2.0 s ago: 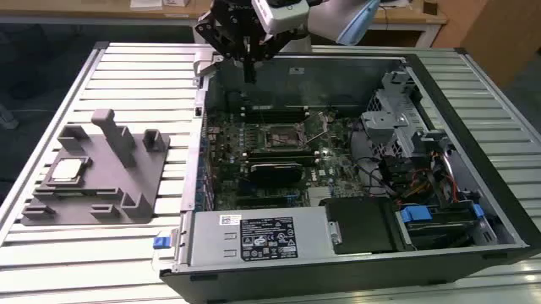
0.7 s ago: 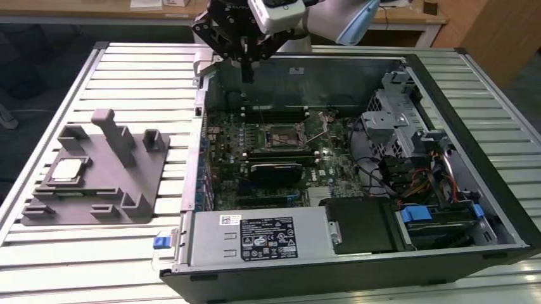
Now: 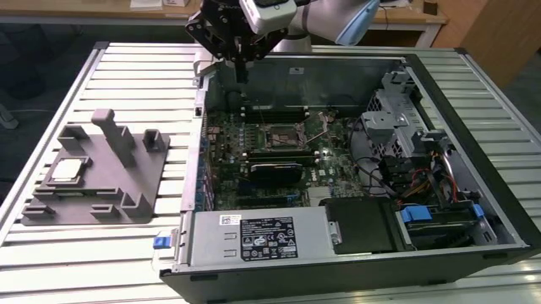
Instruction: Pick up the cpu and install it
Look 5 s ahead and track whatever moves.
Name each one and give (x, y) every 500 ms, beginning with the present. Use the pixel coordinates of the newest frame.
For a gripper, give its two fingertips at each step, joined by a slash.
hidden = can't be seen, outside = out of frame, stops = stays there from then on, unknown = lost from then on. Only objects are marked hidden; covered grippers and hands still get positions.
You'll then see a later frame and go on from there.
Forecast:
gripper: (242, 79)/(242, 79) (237, 79)/(236, 79) (232, 79)/(231, 79) (226, 79)/(226, 79) (220, 79)/(220, 79) (214, 79)/(214, 79) (209, 79)/(209, 79) (203, 79)/(203, 79) (197, 79)/(197, 79) (190, 79)/(190, 79) (184, 79)/(183, 79)

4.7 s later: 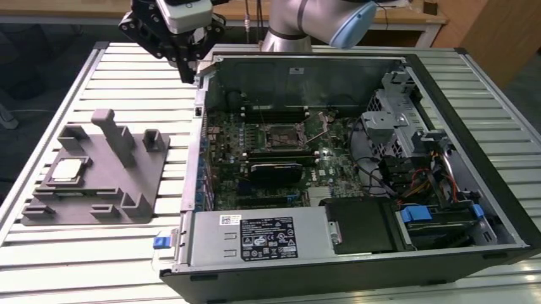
gripper: (188, 79)/(188, 79) (181, 79)/(181, 79) (174, 79)/(174, 79) (168, 79)/(167, 79) (162, 79)/(162, 79) (156, 79)/(156, 79) (150, 79)/(150, 79) (144, 79)/(144, 79) (139, 79)/(139, 79) (133, 79)/(133, 79) (127, 79)/(127, 79)

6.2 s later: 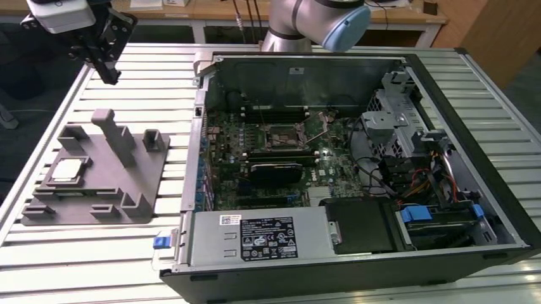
gripper: (112, 80)/(111, 80) (104, 80)/(104, 80) (96, 80)/(96, 80) (87, 80)/(87, 80) (78, 80)/(77, 80) (70, 81)/(70, 81) (69, 84)/(69, 84) (67, 88)/(66, 88) (64, 92)/(64, 92) (61, 96)/(61, 96) (59, 100)/(58, 100)

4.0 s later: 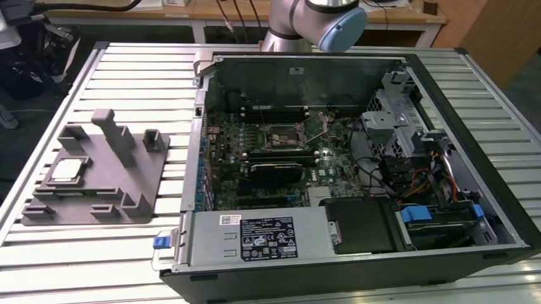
gripper: (64, 92)/(64, 92) (61, 96)/(61, 96) (59, 100)/(58, 100) (59, 104)/(58, 104) (59, 108)/(58, 108) (58, 112)/(57, 112) (57, 115)/(56, 115) (56, 118)/(56, 118) (56, 122)/(56, 122) stops

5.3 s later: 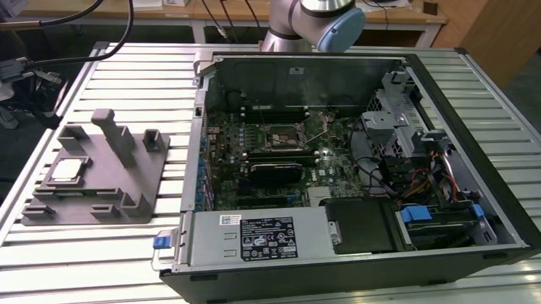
gripper: (55, 124)/(55, 124) (54, 124)/(53, 124) (52, 124)/(51, 124) (49, 125)/(49, 125) (48, 126)/(47, 126) (48, 128)/(48, 128) (48, 132)/(48, 132) (49, 135)/(49, 135) (50, 138)/(49, 138) (50, 142)/(50, 142) (50, 147)/(50, 147)

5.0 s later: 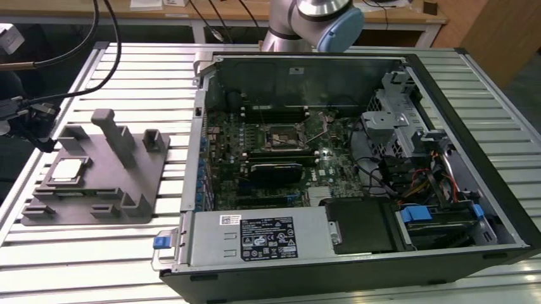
gripper: (50, 147)/(50, 147) (53, 151)/(52, 151) (55, 154)/(55, 154) (58, 156)/(58, 156) (59, 159)/(59, 159) (61, 161)/(61, 161) (64, 163)/(64, 163) (65, 165)/(65, 165) stops

